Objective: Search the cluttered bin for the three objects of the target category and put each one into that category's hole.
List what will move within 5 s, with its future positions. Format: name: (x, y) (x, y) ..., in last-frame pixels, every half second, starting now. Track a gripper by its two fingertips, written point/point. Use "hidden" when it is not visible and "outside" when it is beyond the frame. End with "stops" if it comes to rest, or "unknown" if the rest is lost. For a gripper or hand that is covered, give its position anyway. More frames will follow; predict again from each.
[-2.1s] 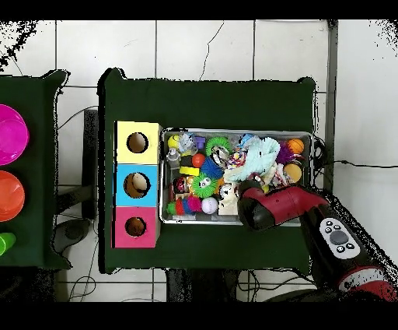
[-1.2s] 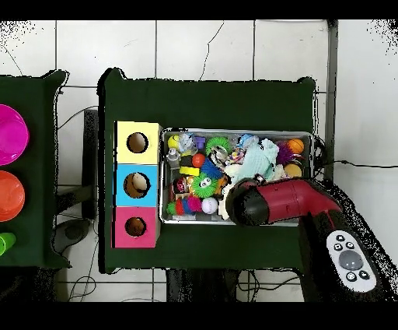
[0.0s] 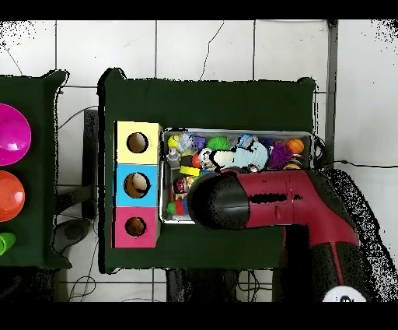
light blue and cream plush toy: (235, 167) (241, 168) (237, 169) (223, 168) (198, 164) (188, 157) (197, 159) (206, 164) (208, 168) stops
magenta bowl: (2, 134) (0, 142) (0, 148) hidden hidden hidden hidden hidden hidden hidden hidden
gripper: (240, 175)/(243, 173) (247, 176)/(251, 174) (248, 176)/(252, 174) (240, 175)/(243, 174) (207, 176)/(210, 174) (191, 167)/(194, 165) (194, 165)/(197, 163) (205, 172)/(208, 170) (209, 182)/(214, 179) (212, 187)/(222, 181) (217, 188)/(229, 182)

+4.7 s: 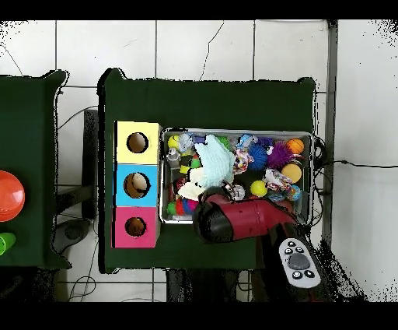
wooden cube: hidden hidden hidden (240, 208) (240, 208) (237, 207) (235, 204) stops
silver ball: (237, 192) (237, 192) (237, 192) (237, 192) (237, 192) (236, 191) (237, 187) (237, 184) (239, 179) (239, 175) (239, 174)
gripper: (213, 187)/(224, 181) (225, 191)/(237, 186) (236, 194)/(249, 190) (254, 196)/(266, 192) (262, 202)/(274, 198) (250, 204)/(260, 198) (242, 198)/(252, 192) (244, 195)/(254, 189) (245, 189)/(255, 183) (241, 178)/(251, 173) (239, 180)/(248, 174)

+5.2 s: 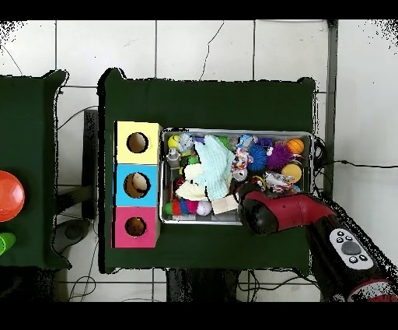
gripper: (241, 183)/(250, 177) (242, 187)/(252, 181) (249, 189)/(249, 189) (252, 192)/(252, 192) (255, 197)/(255, 197) (259, 190)/(259, 190) (256, 184)/(260, 182) (253, 187)/(265, 182) (258, 194)/(269, 189) (246, 197)/(257, 191) (232, 198)/(241, 191)

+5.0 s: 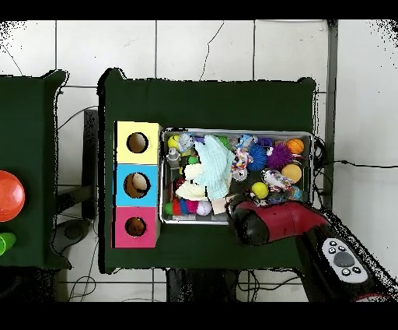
wooden cube: (233, 203) (234, 203) (243, 203) stops
gripper: (233, 198)/(243, 191) (235, 198)/(245, 191) (245, 198)/(255, 193) (250, 200)/(261, 195) (247, 202)/(258, 196) (245, 203)/(256, 198) (247, 206)/(258, 201) stops

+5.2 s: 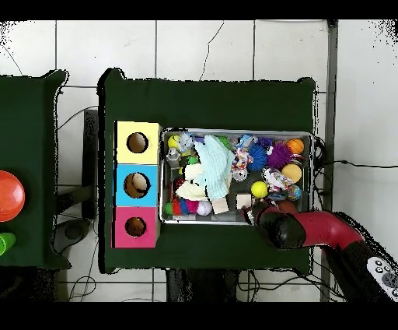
small red figure toy with loop: (257, 206) (257, 206) (257, 206) (257, 206) (256, 205) (256, 204) (260, 202) (262, 201) (260, 199) (254, 191) (244, 182)
yellow ball: (259, 190) (259, 190) (259, 190) (259, 190) (259, 190) (259, 189) (259, 188) (257, 187) (256, 186) (252, 184) (252, 184)
gripper: (247, 206)/(257, 201) (251, 209)/(261, 204) (258, 212)/(268, 207) (254, 210)/(264, 205) (247, 211)/(256, 205) (251, 207)/(260, 202) (254, 204)/(262, 199) (259, 202)/(260, 201) (258, 201)/(259, 200) (254, 187)/(255, 185) (249, 173)/(251, 171)

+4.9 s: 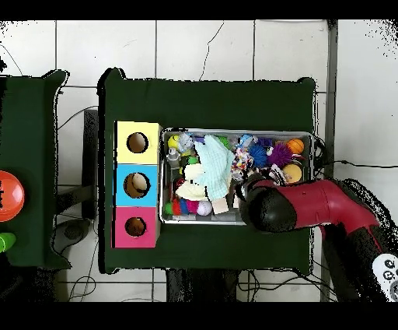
small red figure toy with loop: (248, 183) (225, 183) (191, 196) (175, 210) (167, 225) (156, 238) (148, 242) (146, 241) (145, 241) (145, 241) (142, 237)
gripper: (252, 175)/(254, 174) (223, 177)/(225, 176) (189, 195)/(191, 193) (173, 213)/(175, 211) (168, 229)/(170, 228) (154, 242)/(156, 241) (148, 244)/(151, 244) (147, 243)/(149, 243) (146, 243)/(148, 243) (145, 242)/(147, 242) (142, 239)/(145, 238)

